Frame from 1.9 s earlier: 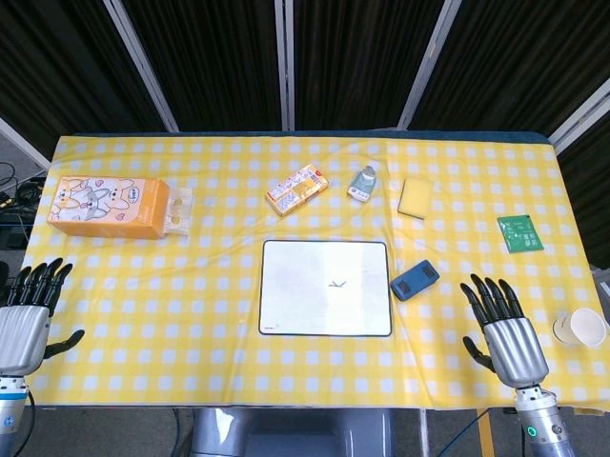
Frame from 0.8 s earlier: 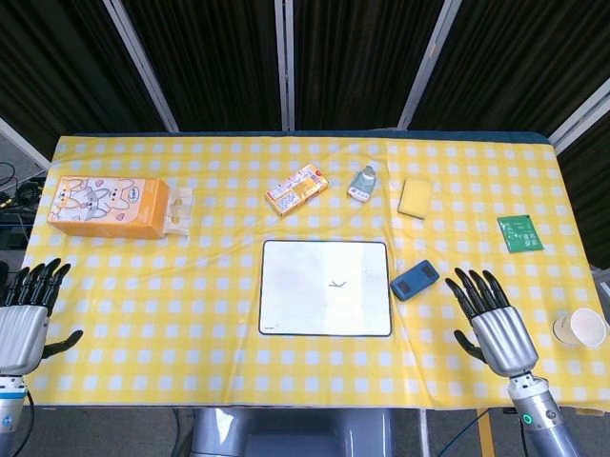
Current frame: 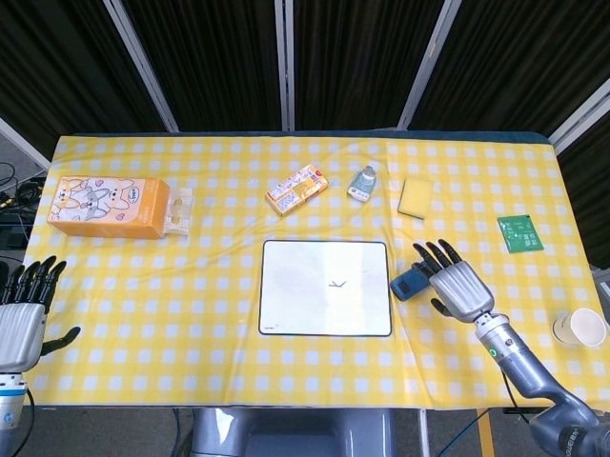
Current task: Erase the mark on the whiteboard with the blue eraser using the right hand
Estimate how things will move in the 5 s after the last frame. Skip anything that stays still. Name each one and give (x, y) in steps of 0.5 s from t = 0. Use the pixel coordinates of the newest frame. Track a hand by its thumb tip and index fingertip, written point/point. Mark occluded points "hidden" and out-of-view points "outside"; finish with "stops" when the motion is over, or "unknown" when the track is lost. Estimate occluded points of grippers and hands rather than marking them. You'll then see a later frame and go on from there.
blue eraser: (415, 280) (415, 280) (415, 280) (415, 280) (415, 280) (411, 286) (393, 280) (356, 290) (318, 303) (304, 308) (313, 300)
right robot hand: (433, 301)/(414, 265) (424, 298)/(401, 263) (418, 299)/(396, 264) (417, 299)/(397, 266) (415, 301)/(396, 269) (407, 302)/(392, 273) (391, 297)/(378, 268) (356, 307)/(341, 279) (317, 320)/(299, 293) (304, 325)/(285, 298) (312, 316)/(295, 288)

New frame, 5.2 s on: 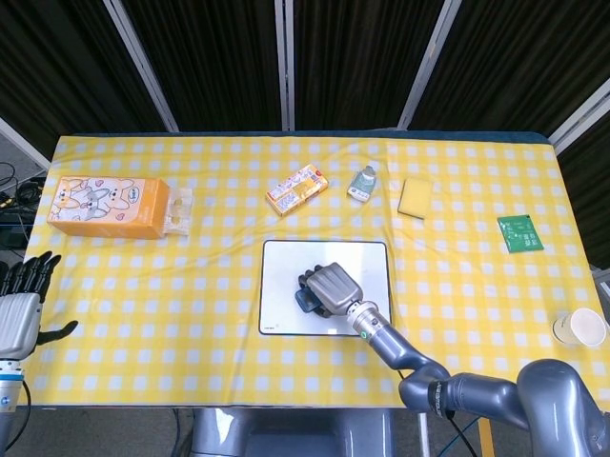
blue eraser: (318, 294) (354, 274) (364, 263) (314, 304) (303, 313) (310, 300) (329, 287) (329, 290) (330, 289) (361, 271) (401, 266)
right robot hand: (316, 310)/(301, 282) (350, 289)/(339, 260) (358, 279)/(350, 250) (312, 320)/(295, 292) (302, 329)/(286, 303) (307, 316)/(294, 289) (323, 302)/(314, 275) (324, 305)/(314, 278) (325, 305)/(315, 277) (354, 287)/(346, 259) (392, 281)/(388, 252)

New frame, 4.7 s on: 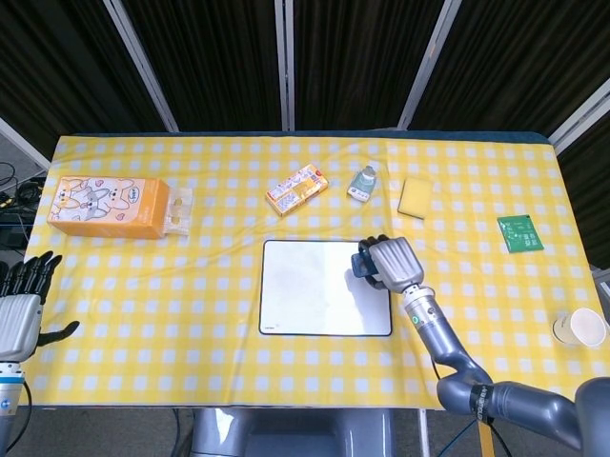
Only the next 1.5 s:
blue eraser: (376, 262) (417, 268) (429, 282) (421, 273)
right robot hand: (368, 278)/(361, 249) (408, 283)/(405, 254) (418, 296)/(418, 268) (429, 295)/(426, 246)

